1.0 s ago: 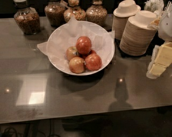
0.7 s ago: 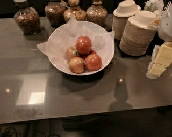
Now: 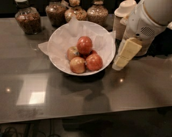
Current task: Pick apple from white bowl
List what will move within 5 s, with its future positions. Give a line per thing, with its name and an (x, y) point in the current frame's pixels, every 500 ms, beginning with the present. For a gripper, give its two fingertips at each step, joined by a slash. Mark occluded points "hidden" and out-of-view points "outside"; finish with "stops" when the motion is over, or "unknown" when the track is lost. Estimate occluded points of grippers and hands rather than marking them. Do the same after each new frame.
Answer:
robot gripper with yellow fingers: (117, 68)/(121, 22) (114, 66)/(119, 20) (110, 66)/(117, 20) (101, 62)/(108, 23) (94, 62)/(100, 23) (88, 59)/(92, 27) (85, 59)/(88, 29) (82, 59)/(84, 31) (81, 59)/(84, 32) (81, 59)/(83, 34) (81, 55)/(82, 37)

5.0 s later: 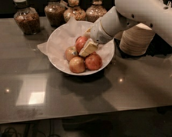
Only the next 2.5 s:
red apple: (83, 45) (83, 45) (83, 45) (83, 43) (84, 39) (85, 36)
robot gripper with yellow fingers: (81, 55)/(82, 37) (81, 54)/(83, 37) (81, 54)/(83, 37) (81, 53)/(83, 36) (84, 50)/(84, 31) (86, 48)/(84, 28)

